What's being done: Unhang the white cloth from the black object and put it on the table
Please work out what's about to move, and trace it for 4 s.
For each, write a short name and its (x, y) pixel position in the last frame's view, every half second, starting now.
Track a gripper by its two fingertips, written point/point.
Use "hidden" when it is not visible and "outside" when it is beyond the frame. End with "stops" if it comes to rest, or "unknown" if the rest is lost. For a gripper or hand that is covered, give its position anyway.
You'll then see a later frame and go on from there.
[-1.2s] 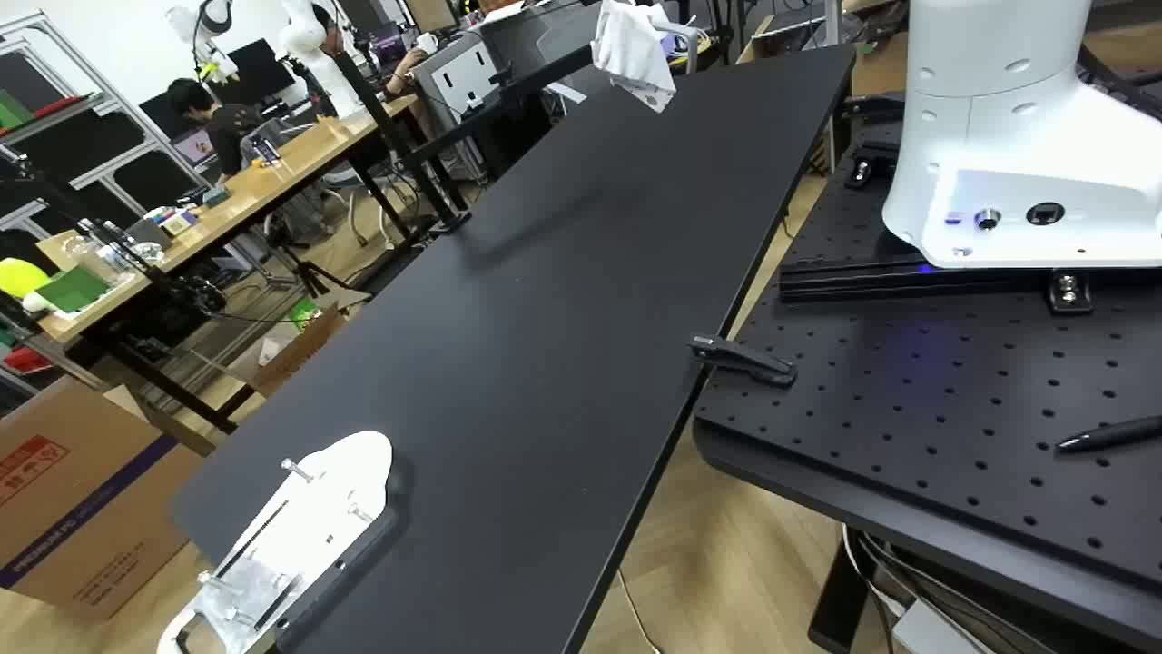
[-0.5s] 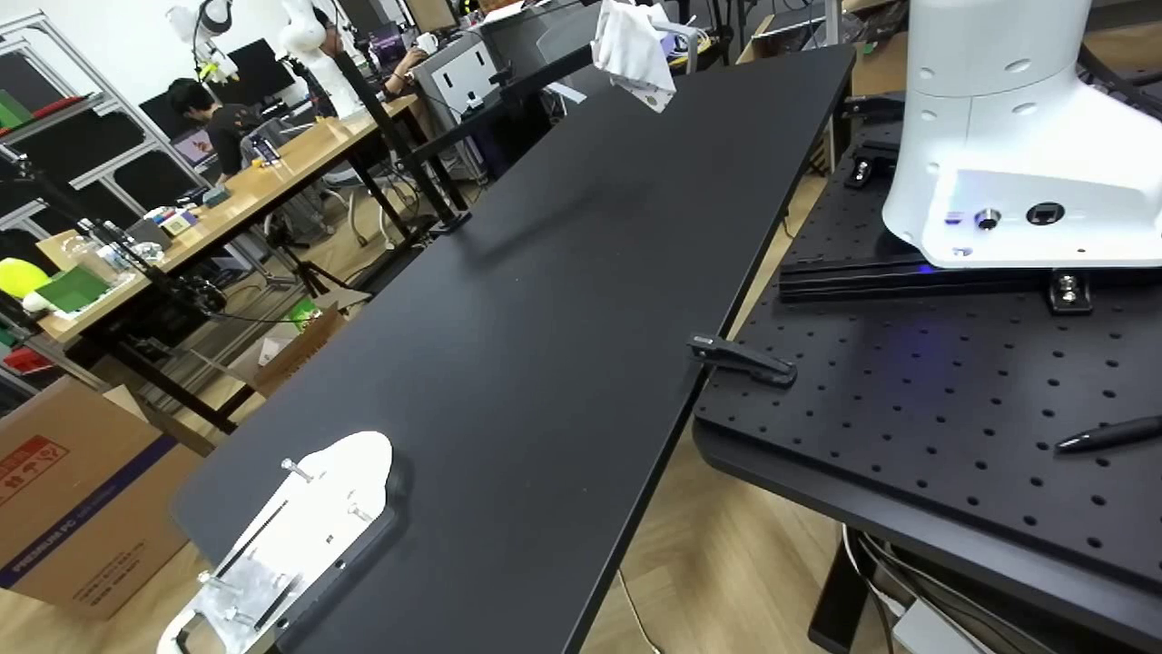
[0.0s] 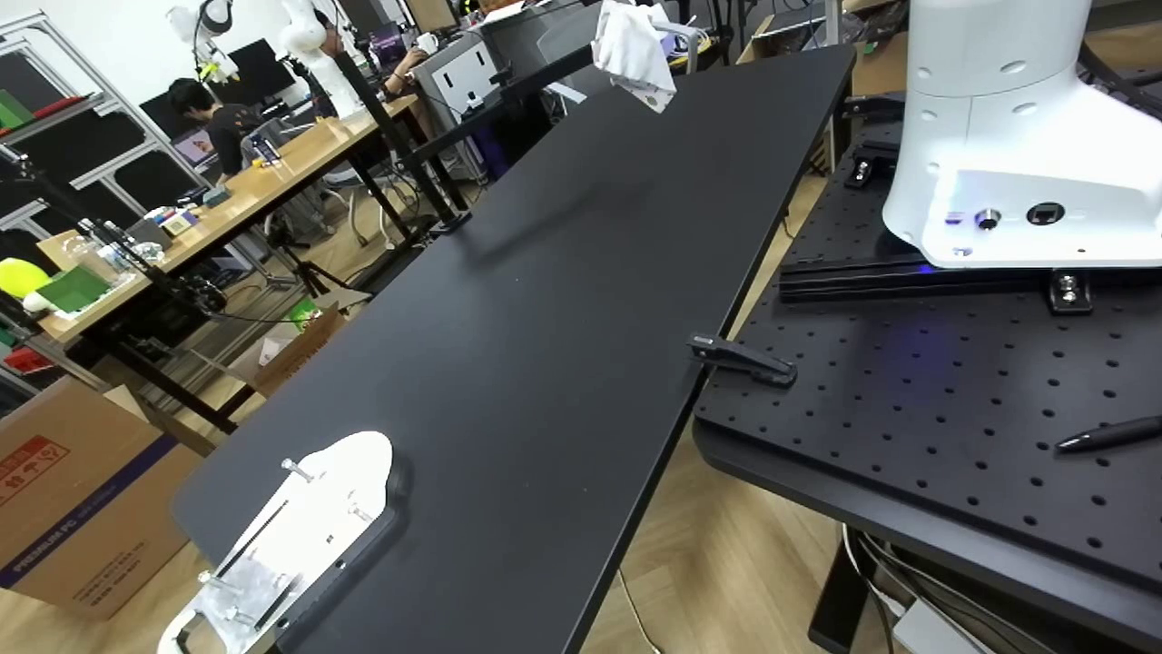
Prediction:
white cloth: (632, 53) (631, 55) (631, 57) (629, 61) (626, 74) (613, 106) (606, 138) (611, 170) (616, 202)
black robot gripper: outside outside outside (604, 30)/(611, 25) (599, 27)/(606, 22) (583, 59)/(591, 54) (575, 85)/(584, 78) (579, 102)/(591, 91) (583, 120)/(597, 104)

